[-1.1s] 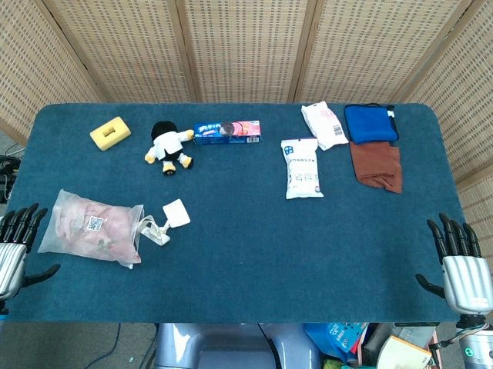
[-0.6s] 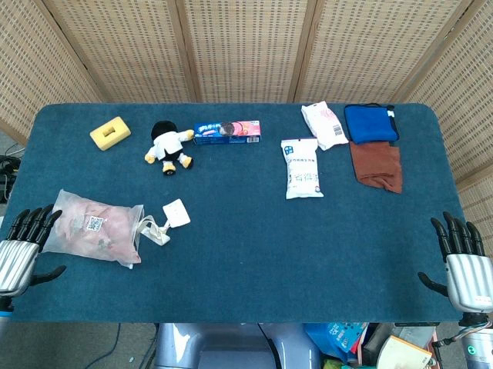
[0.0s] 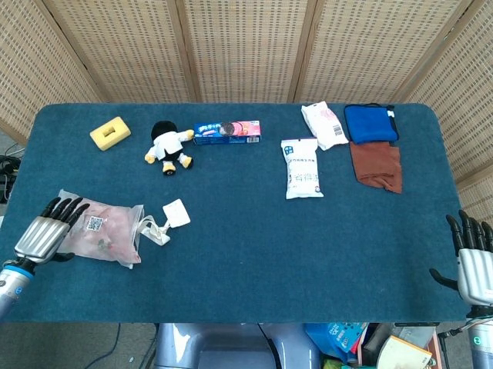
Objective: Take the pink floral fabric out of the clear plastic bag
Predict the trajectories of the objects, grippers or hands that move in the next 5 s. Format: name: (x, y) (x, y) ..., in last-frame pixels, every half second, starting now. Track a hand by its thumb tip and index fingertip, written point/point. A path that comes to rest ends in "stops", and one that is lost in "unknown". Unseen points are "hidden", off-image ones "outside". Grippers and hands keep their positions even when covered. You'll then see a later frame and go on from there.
clear plastic bag: (94, 229) (95, 229) (107, 229) (130, 230) (195, 227) (254, 233) (282, 233) (290, 232) (293, 234) (294, 235) (283, 234)
pink floral fabric: (99, 231) (99, 231) (112, 230) (137, 228) (199, 227) (260, 233) (287, 234) (293, 233) (294, 235) (293, 235) (283, 234)
left robot hand: (75, 254)/(89, 204) (89, 251)/(106, 203) (105, 247)/(116, 207) (129, 241)/(134, 212) (184, 239)/(190, 207) (241, 244)/(252, 214) (268, 245)/(280, 215) (275, 244)/(289, 214) (276, 246)/(292, 216) (278, 245)/(292, 216) (266, 243)/(281, 215)
right robot hand: (431, 270)/(448, 215) (435, 269)/(454, 214) (435, 269)/(453, 215) (433, 267)/(451, 213) (420, 255)/(434, 201) (387, 238)/(387, 195) (351, 244)/(343, 202) (331, 250)/(318, 208) (326, 253)/(308, 210) (325, 250)/(304, 208) (314, 251)/(296, 215)

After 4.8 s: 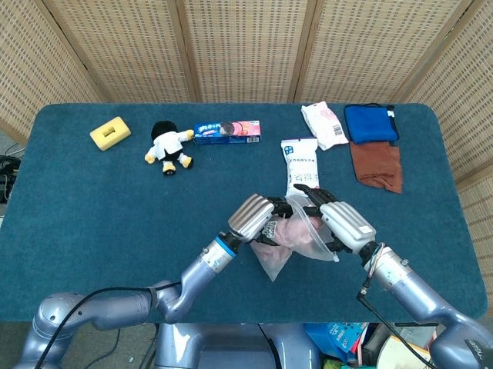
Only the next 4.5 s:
clear plastic bag: (293, 234) (267, 233) (239, 244) (241, 252) (243, 253) (243, 253) (244, 252) (246, 248) (182, 210) (118, 198)
pink floral fabric: (291, 234) (270, 234) (247, 243) (249, 252) (251, 253) (251, 253) (253, 251) (254, 248) (287, 228) (301, 233)
left robot hand: (278, 244)/(290, 214) (249, 241)/(267, 216) (217, 247)/(234, 216) (195, 242)/(216, 200) (194, 229)/(218, 200) (210, 228)/(227, 210) (215, 223)/(224, 213) (210, 218)/(217, 208) (129, 181)/(136, 171) (61, 188)/(63, 178)
right robot hand: (324, 246)/(302, 210) (299, 258)/(288, 222) (279, 266)/(273, 244) (286, 274)/(282, 250) (288, 274)/(284, 251) (289, 274)/(285, 250) (292, 272)/(288, 248) (293, 271)/(289, 245) (331, 244)/(323, 220) (353, 239)/(345, 215)

